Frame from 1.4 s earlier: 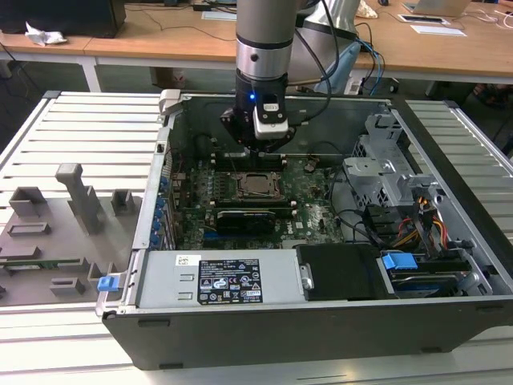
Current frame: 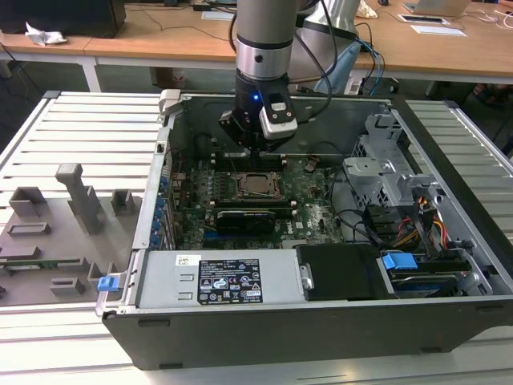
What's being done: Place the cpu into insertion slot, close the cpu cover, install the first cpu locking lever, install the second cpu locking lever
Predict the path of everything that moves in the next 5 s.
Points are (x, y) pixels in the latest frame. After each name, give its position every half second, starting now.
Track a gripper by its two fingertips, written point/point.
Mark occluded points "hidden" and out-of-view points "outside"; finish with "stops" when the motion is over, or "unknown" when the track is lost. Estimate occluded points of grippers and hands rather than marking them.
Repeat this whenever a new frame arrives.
gripper: (255, 166)/(255, 166) (255, 167)/(254, 167) (254, 167)/(254, 167) (253, 167)/(253, 167) (251, 167)/(251, 167) (250, 167)/(250, 167) (248, 167)/(248, 167) (246, 167)/(246, 167) (241, 167)/(241, 167) stops

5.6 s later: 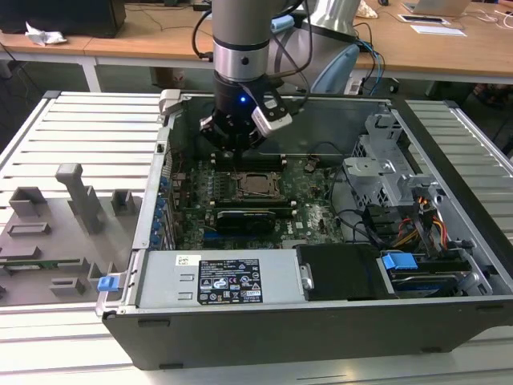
gripper: (237, 167)/(237, 167) (235, 167)/(234, 167) (231, 167)/(231, 167) (226, 167)/(226, 167) (224, 166)/(223, 166) (221, 161)/(221, 161) (221, 158)/(221, 158) (224, 157)/(224, 157) (226, 157)/(226, 157) stops

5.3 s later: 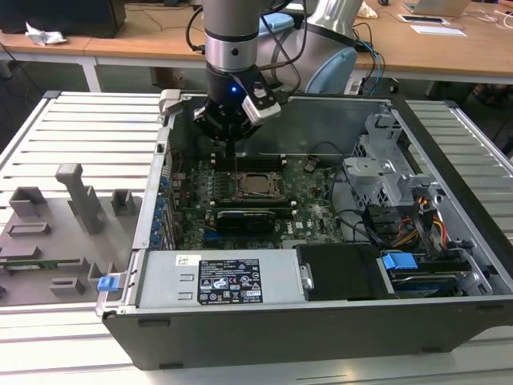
metal CPU locking lever: (236, 161) (236, 161) (237, 161) (237, 161) (238, 161) (243, 162) (250, 163) stops

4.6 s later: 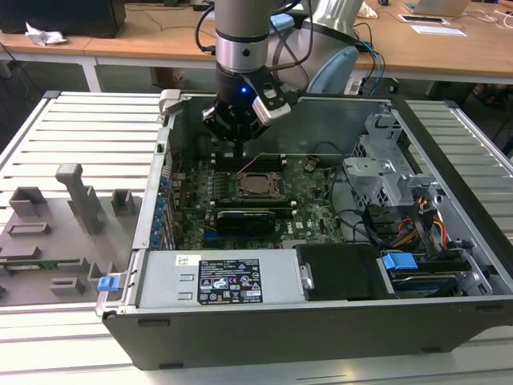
gripper: (238, 158)/(238, 158) (239, 158)/(239, 158) (240, 158)/(240, 158) (243, 157)/(243, 157) (245, 157)/(244, 157) (247, 159)/(246, 159) (250, 160)/(249, 160) (253, 160)/(252, 160) (254, 162)/(254, 162) stops

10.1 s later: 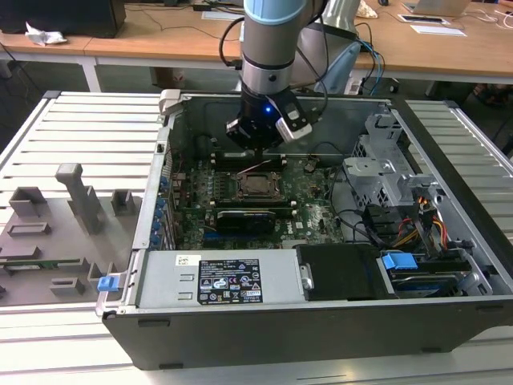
gripper: (257, 163)/(257, 163) (259, 164)/(258, 164) (261, 165)/(261, 165) (262, 166)/(262, 166) (263, 168)/(263, 168) (263, 169)/(263, 169) stops

